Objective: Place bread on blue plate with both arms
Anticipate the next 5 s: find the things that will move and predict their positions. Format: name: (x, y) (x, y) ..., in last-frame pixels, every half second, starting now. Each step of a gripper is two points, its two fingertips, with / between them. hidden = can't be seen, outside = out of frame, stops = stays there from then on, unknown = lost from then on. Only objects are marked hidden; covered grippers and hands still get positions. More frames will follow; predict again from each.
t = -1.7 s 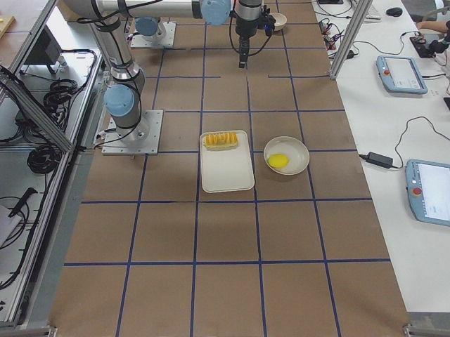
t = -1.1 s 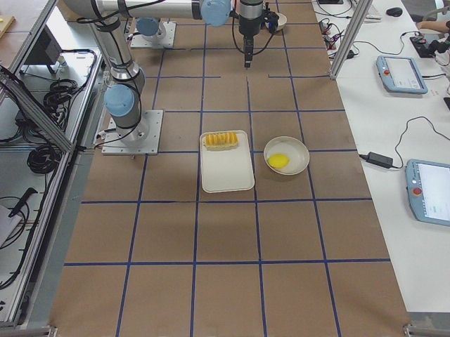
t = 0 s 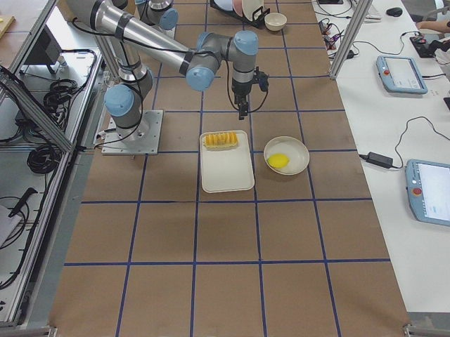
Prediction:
ridged yellow bread: (221, 140) (221, 140) (221, 140) (221, 139) (225, 130) (229, 122) (234, 107) (239, 73) (243, 48) stops
robot's right gripper: (238, 104)/(242, 119) (226, 118)/(229, 133) (222, 127)/(224, 141) (221, 132)/(223, 146) (220, 135)/(221, 146) (223, 137)/(223, 139) (237, 102)/(237, 104) (245, 61)/(245, 62) (242, 48)/(242, 49) (244, 46)/(244, 47) (245, 46)/(245, 47)

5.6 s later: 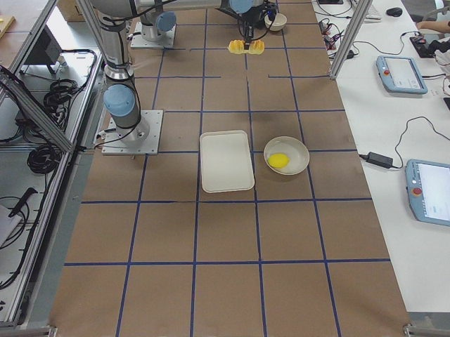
ridged yellow bread: (246, 47) (248, 49) (250, 51) (250, 53) (249, 56) (248, 59) (245, 58) (241, 60) (238, 64) (237, 68) (236, 71)
blue plate: hidden hidden (235, 41) (236, 48) (238, 57) (240, 67) stops
robot's left gripper: outside outside (238, 28)/(239, 28) (238, 40)/(239, 40) (239, 43)/(242, 45) (239, 37)/(244, 43) (242, 29)/(244, 36) (244, 22)/(245, 29) stops
robot's right gripper: (246, 48)/(246, 49) (249, 50)/(249, 51) (250, 52)/(250, 53) (249, 53)/(249, 54) (247, 55)/(247, 56) (248, 60)/(248, 61) (245, 58)/(245, 59) (240, 61)/(240, 62) (238, 60)/(239, 65) (240, 55)/(241, 66) (245, 50)/(245, 61)

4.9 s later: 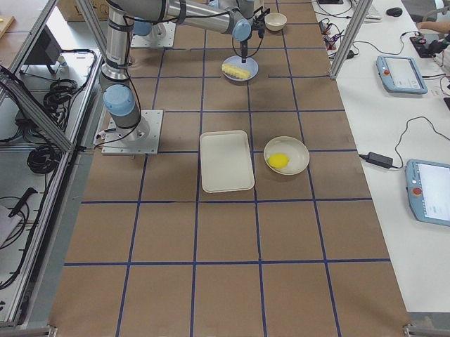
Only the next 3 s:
robot's left gripper: (244, 19)/(245, 27) (246, 17)/(247, 24) (247, 14)/(247, 22) (245, 12)/(246, 20) (245, 11)/(245, 19) (243, 7)/(243, 15) outside/(237, 5)
robot's right gripper: (243, 52)/(244, 63) (255, 44)/(255, 55) (269, 44)/(273, 55) (268, 40)/(272, 50) (249, 43)/(253, 55) (237, 45)/(238, 58) (237, 43)/(236, 56)

